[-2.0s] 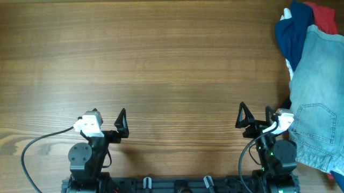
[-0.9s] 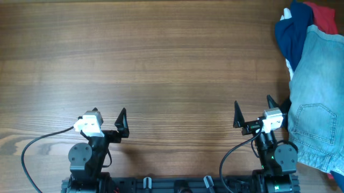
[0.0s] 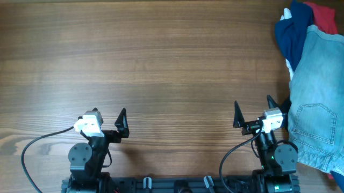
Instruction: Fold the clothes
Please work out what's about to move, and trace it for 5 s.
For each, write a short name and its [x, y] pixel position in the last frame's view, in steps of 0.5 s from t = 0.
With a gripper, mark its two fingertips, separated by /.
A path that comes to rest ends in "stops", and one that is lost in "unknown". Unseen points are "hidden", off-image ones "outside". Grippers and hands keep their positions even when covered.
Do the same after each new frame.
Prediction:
robot's left gripper: [96, 109]/[123, 109] [96, 109]/[123, 109] [96, 109]/[123, 109] [101, 107]/[126, 109] [101, 96]/[127, 97] [102, 91]/[128, 86] stops
robot's right gripper: [236, 101]/[266, 96] [236, 101]/[266, 96] [236, 101]/[266, 96] [234, 103]/[261, 98] [238, 89]/[267, 84] [239, 81]/[267, 83] [306, 90]/[328, 113] [334, 121]/outside [329, 126]/outside [331, 118]/outside [333, 122]/[333, 122]

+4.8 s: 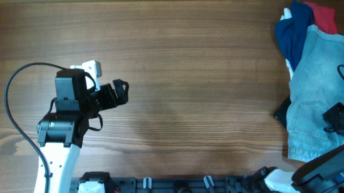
light blue denim shorts: [324, 98] [324, 98] [321, 94] [270, 86] [239, 92] [237, 92] [236, 92] [236, 92] [221, 91] [177, 88] [166, 84]
robot's left gripper: [102, 91]/[127, 85] [102, 90]/[127, 85] [101, 86]/[127, 82] [101, 86]/[127, 82] [102, 86]/[128, 82] [132, 95]/[156, 91] [145, 108]/[164, 100] [154, 112]/[170, 106] [159, 108]/[160, 108] [103, 75]/[103, 75] [92, 90]/[112, 75]
robot's right gripper: [334, 122]/[335, 123] [334, 109]/[334, 109] [280, 71]/[280, 71] [195, 70]/[195, 70] [166, 72]/[189, 69] [217, 51]/[248, 48] [229, 54]/[262, 53] [228, 57]/[261, 56] [229, 57]/[261, 57] [218, 66]/[247, 65] [208, 65]/[235, 57]

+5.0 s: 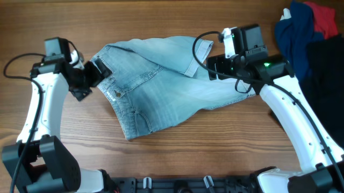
light blue denim shorts: [166, 84] [165, 84] [164, 84] [164, 84] [164, 84] [164, 84] [164, 76] [164, 76] [164, 76] [163, 76] [145, 83]
robot's left gripper: [92, 90]/[112, 75] [118, 101]/[139, 89] [125, 111]/[146, 100] [125, 114]/[146, 103] [125, 115]/[146, 104] [125, 115]/[146, 104] [125, 116]/[146, 105] [127, 113]/[146, 102] [134, 110]/[149, 102] [130, 114]/[148, 107] [94, 115]/[109, 101]
robot's right gripper: [208, 65]/[235, 57] [192, 70]/[212, 56] [183, 74]/[199, 60] [184, 73]/[189, 68] [185, 76]/[189, 71] [192, 52]/[193, 52] [206, 2]/outside [211, 49]/[237, 40] [214, 43]/[241, 36] [215, 39]/[245, 33] [210, 45]/[240, 40]

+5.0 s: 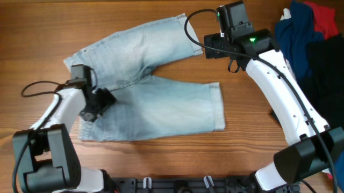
light blue denim shorts: [145, 83] [130, 90] stops
robot's left gripper: [94, 115]/[109, 101] [76, 110]/[92, 92] [77, 123]/[93, 101] [72, 136]/[84, 110] [74, 150]/[79, 123] [65, 152]/[69, 126] [64, 148]/[67, 128] [65, 137]/[65, 137] stops
robot's right gripper: [210, 45]/[240, 40] [199, 61]/[226, 54] [198, 92]/[223, 87] [184, 130]/[209, 125] [185, 143]/[209, 133] [186, 141]/[210, 131] [186, 141]/[211, 131] [186, 142]/[211, 131] [186, 150]/[209, 140] [187, 154]/[207, 140] [171, 155]/[194, 154]

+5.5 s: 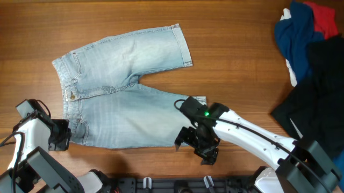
light blue denim shorts: [130, 90] [130, 90] [130, 90] [130, 90] [130, 86] [130, 84] [130, 83] [131, 83] [127, 81] stops
robot's left gripper: [65, 138]/[65, 137] [65, 138]/[65, 137] [65, 138]/[65, 137] [65, 138]/[65, 137] [69, 140]/[69, 139] [68, 131]/[68, 131] [58, 121]/[58, 121] [50, 105]/[50, 104] [51, 93]/[51, 93] [52, 89]/[52, 88] [45, 104]/[52, 86]
robot's right gripper: [178, 149]/[201, 163] [187, 133]/[204, 153] [190, 135]/[202, 152] [195, 142]/[197, 145] [203, 127]/[203, 127] [221, 108]/[221, 109] [228, 81]/[229, 81] [200, 48]/[201, 48] [190, 43]/[190, 43] [183, 37]/[190, 35] [178, 42]/[203, 34]

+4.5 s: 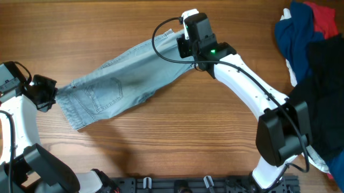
light blue denim shorts: [127, 80] [127, 80] [128, 79] [128, 79] [128, 79] [134, 80] [147, 85] [153, 86] stops
robot's left gripper: [52, 89]/[52, 88] [45, 104]/[52, 86] [58, 104]/[67, 86] [67, 102]/[77, 86] [67, 103]/[78, 86] [67, 103]/[78, 87] [67, 104]/[78, 87] [70, 105]/[84, 85] [77, 106]/[91, 86] [90, 104]/[95, 96] [96, 108]/[97, 106]
robot's right gripper: [183, 37]/[190, 35] [178, 42]/[203, 34] [178, 61]/[201, 56] [178, 65]/[200, 69] [175, 60]/[192, 67] [195, 82]/[195, 82] [217, 88]/[219, 89] [219, 74]/[223, 75] [217, 72]/[223, 73] [216, 72]/[222, 73] [209, 65]/[214, 66]

